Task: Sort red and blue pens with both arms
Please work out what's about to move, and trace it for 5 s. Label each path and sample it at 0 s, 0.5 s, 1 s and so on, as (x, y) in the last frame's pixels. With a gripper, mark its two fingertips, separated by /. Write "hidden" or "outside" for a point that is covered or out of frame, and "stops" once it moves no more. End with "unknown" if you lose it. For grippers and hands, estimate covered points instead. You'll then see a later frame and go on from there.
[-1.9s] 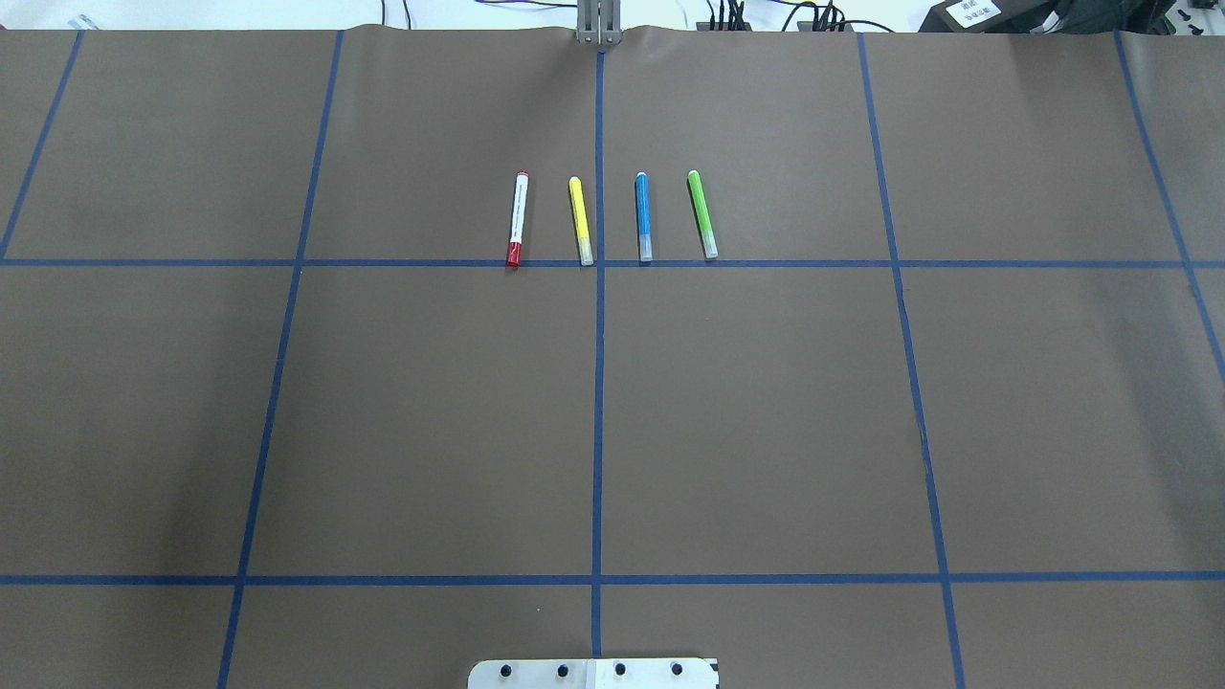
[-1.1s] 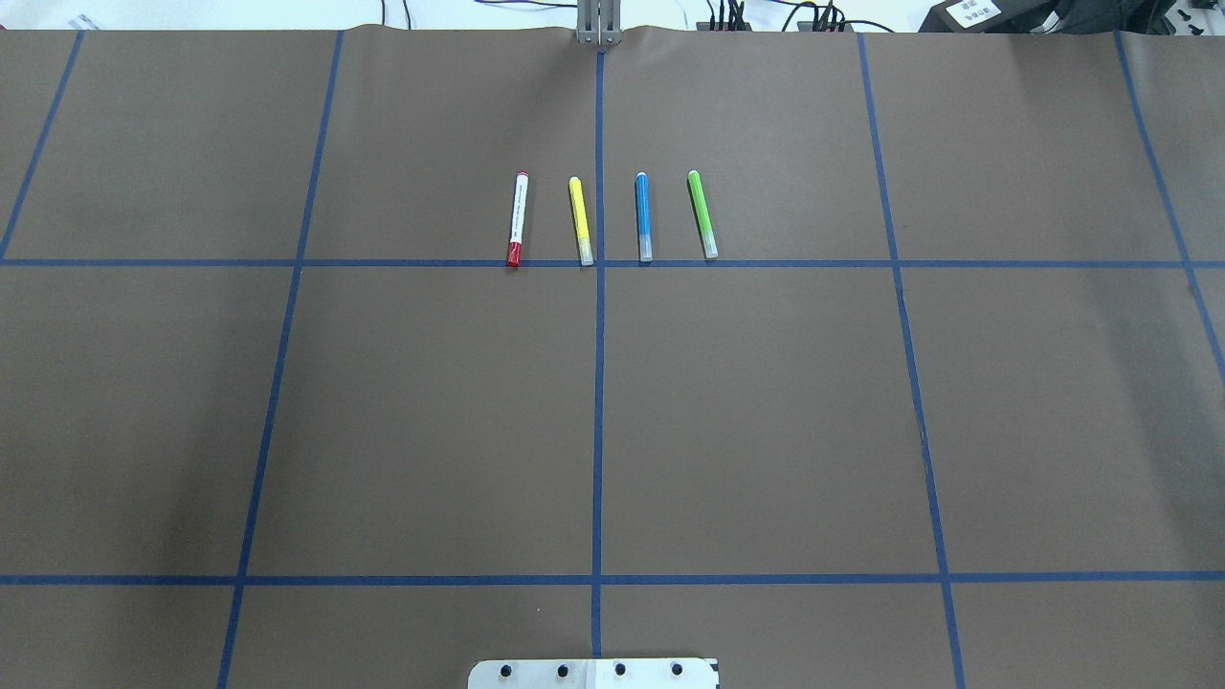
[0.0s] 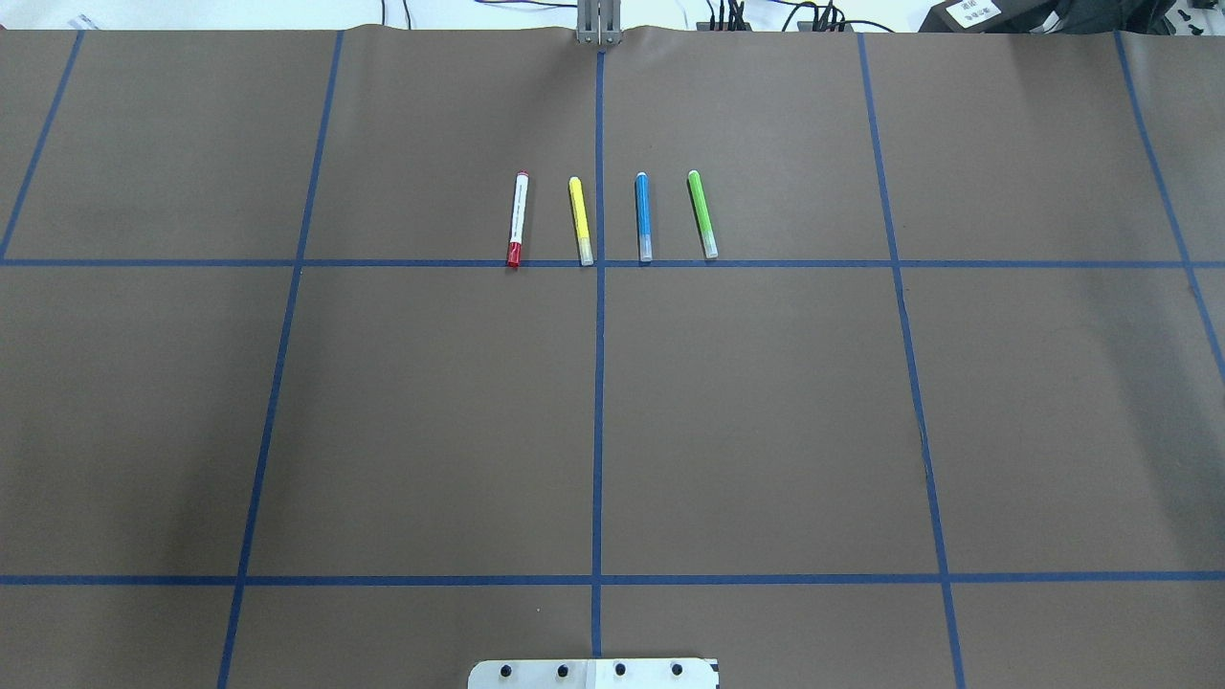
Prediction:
robot's left gripper: outside outside outside (79, 157)/(139, 166) (213, 150)/(276, 158) (362, 185)/(428, 191) (468, 212)/(534, 212) (490, 228)/(549, 228) (500, 241)/(552, 241) (505, 247)/(548, 248) (507, 249)/(540, 249)
robot's right gripper: outside outside outside (1132, 197)/(1197, 188) (1102, 201)/(1167, 192) (996, 176)/(1063, 173) (891, 177)/(961, 177) (875, 183)/(944, 183) stops

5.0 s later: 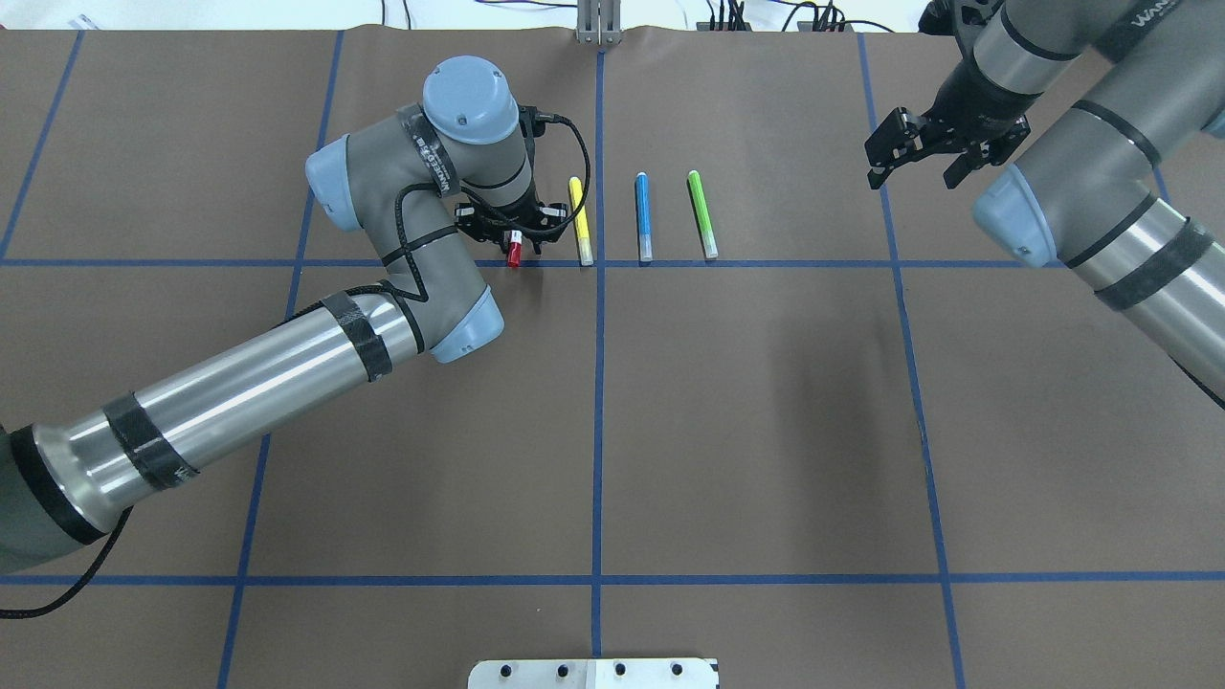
white pen with red cap: (517, 220) (517, 218) (519, 197) (493, 157) (435, 126) (421, 123) (398, 141) (374, 162) (350, 183) (334, 192) (330, 193)
robot's left gripper: (507, 249)/(540, 249) (508, 250)/(532, 250) (518, 242)/(529, 243) (495, 187)/(507, 186) (433, 161)/(445, 159) (421, 158)/(433, 156) (392, 183)/(404, 181) (356, 215)/(369, 212) (344, 219)/(357, 217) (330, 226)/(343, 224) (327, 228)/(340, 226)
robot's right gripper: (873, 185)/(943, 184) (873, 186)/(942, 185) (873, 185)/(943, 184) (858, 180)/(928, 180) (732, 178)/(804, 182) (641, 188)/(706, 191) (620, 205)/(679, 206) (617, 216)/(673, 217) (626, 235)/(675, 235) (632, 241)/(671, 241) (645, 244)/(656, 244)

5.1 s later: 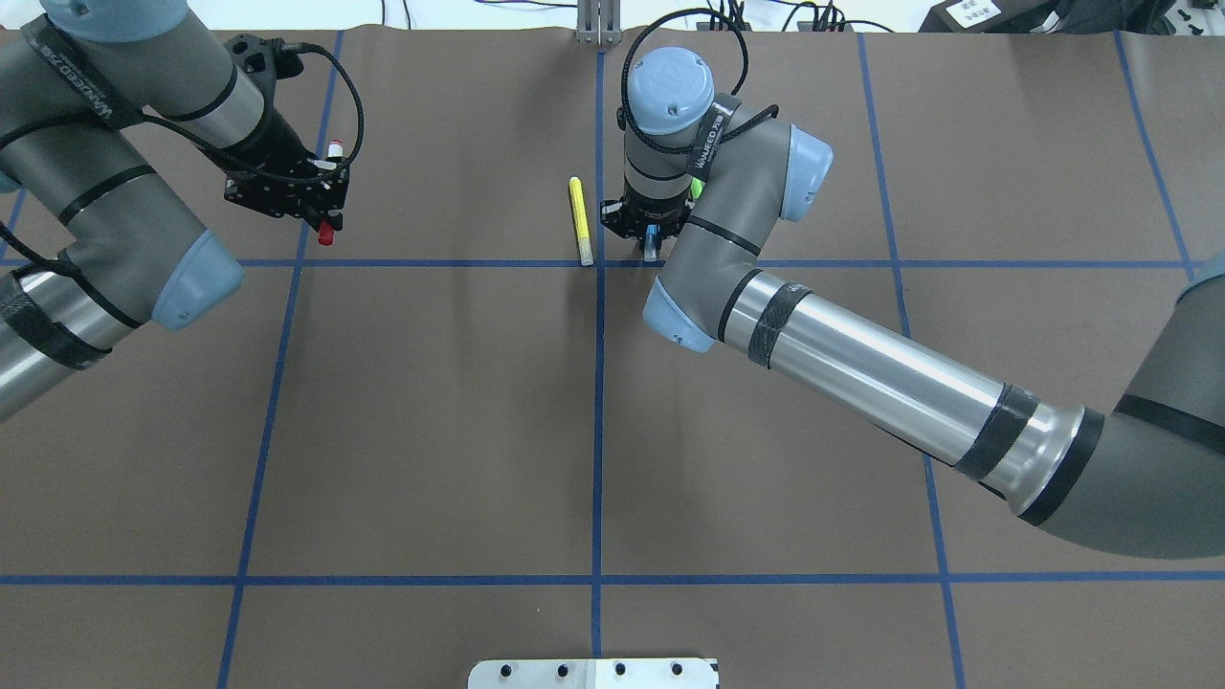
white pen with red cap: (329, 193) (306, 200) (182, 215) (4, 207) hidden hidden hidden hidden hidden hidden hidden
blue pen: (651, 214) (651, 183) (780, 175) (953, 161) (1136, 187) (1212, 220) hidden hidden hidden hidden hidden
robot's left gripper: (326, 229)/(339, 227) (302, 236)/(315, 234) (175, 254)/(190, 255) outside outside outside outside outside outside outside outside
robot's right gripper: (644, 243)/(656, 243) (640, 210)/(653, 210) (762, 209)/(776, 207) (958, 193)/(971, 187) (1161, 221)/(1174, 214) outside outside outside outside outside outside

